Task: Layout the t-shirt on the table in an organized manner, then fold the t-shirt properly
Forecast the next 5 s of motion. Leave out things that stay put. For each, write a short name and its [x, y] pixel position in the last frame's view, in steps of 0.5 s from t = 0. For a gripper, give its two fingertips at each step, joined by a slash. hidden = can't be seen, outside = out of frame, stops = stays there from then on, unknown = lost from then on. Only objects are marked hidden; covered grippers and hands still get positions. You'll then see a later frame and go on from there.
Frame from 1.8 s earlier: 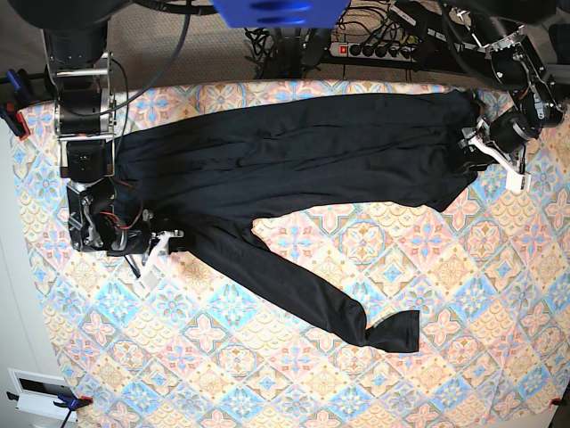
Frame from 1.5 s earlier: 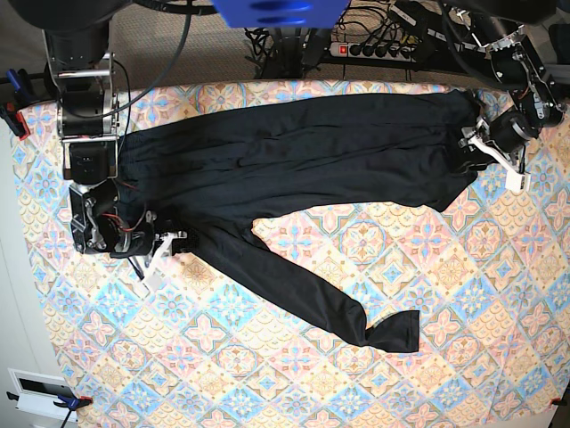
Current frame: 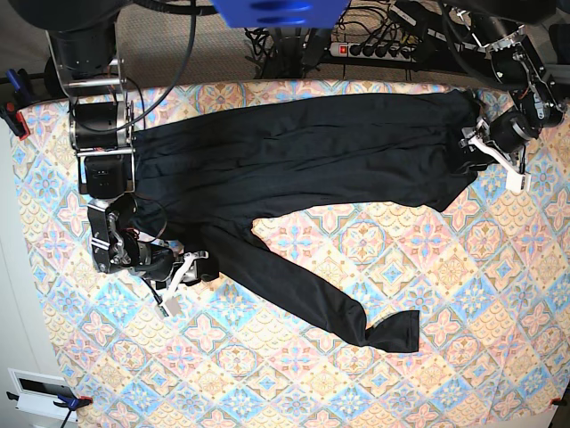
robot's left gripper: [468, 166]/[450, 167] [468, 166]/[450, 167] [468, 166]/[450, 167] [469, 166]/[451, 168] [486, 165]/[469, 168] stops
robot's right gripper: [215, 268]/[200, 272] [240, 266]/[226, 270] [242, 285]/[227, 288] [239, 264]/[224, 267] [235, 261]/[222, 265] [231, 291]/[216, 296] [251, 271]/[237, 278] [249, 265]/[234, 272] [243, 277]/[228, 281] [234, 276]/[219, 280] [231, 274]/[215, 280]

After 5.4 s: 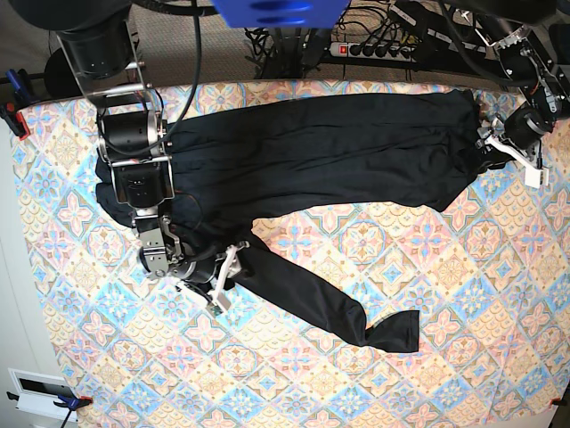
black long-sleeved t-shirt: [290, 178] [289, 178] [288, 178] [287, 176] [287, 171] [289, 169] [292, 168] stops
robot's left gripper: [486, 165]/[469, 168] [486, 165]/[469, 168] [486, 165]/[469, 168] [485, 165]/[468, 169] [475, 166]/[458, 168] [474, 167]/[457, 169] [474, 166]/[456, 168] [473, 166]/[455, 168] [462, 166]/[444, 167] stops
robot's right gripper: [247, 264]/[231, 273] [251, 263]/[247, 265] [243, 272]/[242, 273] [209, 268]/[208, 269] [191, 213]/[190, 213] [219, 146]/[218, 147] [256, 136]/[255, 137] [261, 135]/[255, 140] [305, 121]/[287, 143] [316, 215]/[295, 237] [321, 274]/[302, 281]

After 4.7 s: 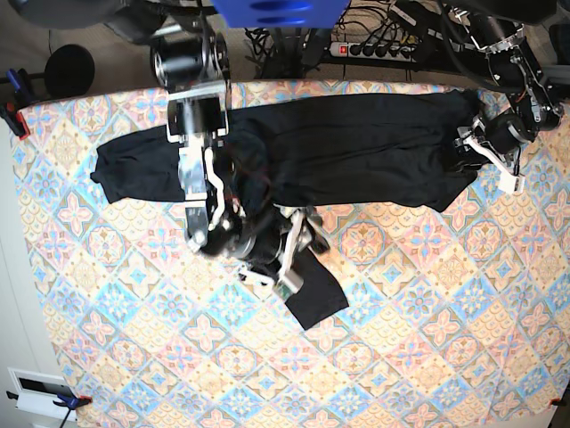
robot's right gripper: [318, 237]/[299, 254] [318, 290]/[298, 290] [309, 306]/[289, 304] [296, 300]/[274, 306] [278, 303]/[255, 310] [283, 282]/[261, 289] [284, 277]/[262, 284] [284, 274]/[262, 280] [284, 275]/[262, 281] [293, 270]/[272, 276] [289, 266]/[279, 270]

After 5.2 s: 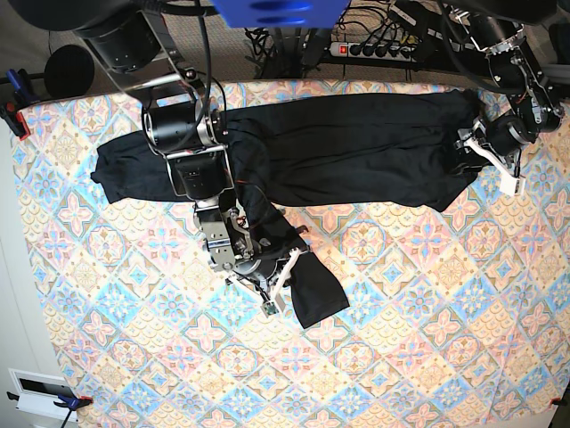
black long-sleeved t-shirt: [293, 166] [293, 162] [294, 159] stops
robot's left gripper: [463, 167]/[445, 168] [462, 167]/[445, 168] [462, 166]/[444, 167] [462, 166]/[445, 167] [463, 166]/[445, 167] [463, 166]/[445, 166] [463, 166]/[445, 167] [463, 165]/[445, 166] [463, 165]/[445, 166] [463, 166]/[445, 167] [491, 163]/[476, 167]
robot's right gripper: [290, 263]/[289, 263] [290, 236]/[289, 237] [322, 210]/[321, 210] [362, 166]/[362, 166] [387, 169]/[387, 170] [430, 146]/[429, 147] [425, 146]/[424, 147] [434, 166]/[433, 166] [435, 171]/[435, 172] [452, 131]/[442, 164] [367, 234]/[338, 262]

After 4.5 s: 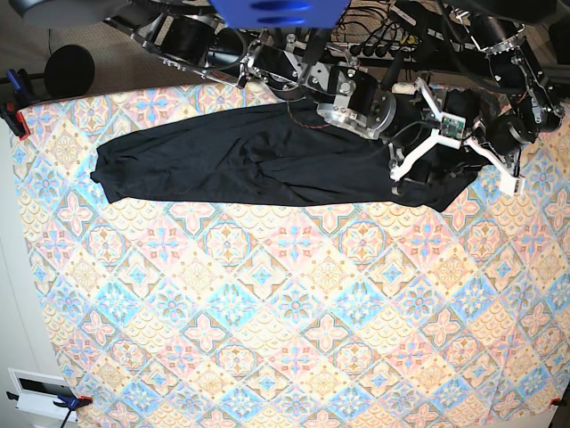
robot's left gripper: [463, 166]/[445, 167] [494, 161]/[479, 165] [521, 129]/[497, 141] [455, 162]/[430, 163] [451, 151]/[439, 154] [437, 148]/[425, 150] [433, 149]/[420, 150] [425, 152]/[412, 152] [416, 149]/[415, 148] [365, 135]/[364, 134] [404, 131]/[402, 130]
robot's right gripper: [453, 134]/[443, 169] [362, 239]/[332, 266] [218, 245]/[184, 251] [206, 245]/[172, 250] [208, 245]/[174, 250] [207, 245]/[172, 250] [207, 245]/[172, 249] [207, 244]/[172, 248] [150, 248]/[117, 246] [110, 218]/[80, 211] [111, 211]/[80, 204]

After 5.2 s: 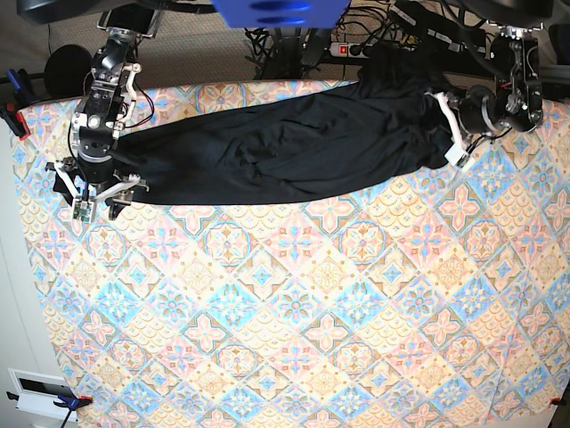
black long-sleeved t-shirt: [291, 143] [281, 146] [267, 158] [260, 158] [253, 158] [248, 158] [249, 158] [249, 159] [249, 159] [243, 158] [232, 158]
robot's left gripper: [424, 123]/[422, 122] [399, 158]/[398, 156] [310, 207]/[309, 205] [241, 184]/[240, 182] [229, 186]/[219, 167] [298, 227]/[274, 194] [392, 206]/[363, 190] [398, 152]/[389, 147] [393, 151]/[379, 145] [362, 156]/[362, 156] [303, 155]/[302, 154]
robot's right gripper: [111, 211]/[81, 203] [111, 211]/[81, 203] [112, 199]/[82, 192] [94, 197]/[65, 187] [95, 197]/[66, 188] [97, 197]/[67, 188] [111, 202]/[81, 194] [110, 200]/[80, 192] [117, 201]/[86, 195] stops

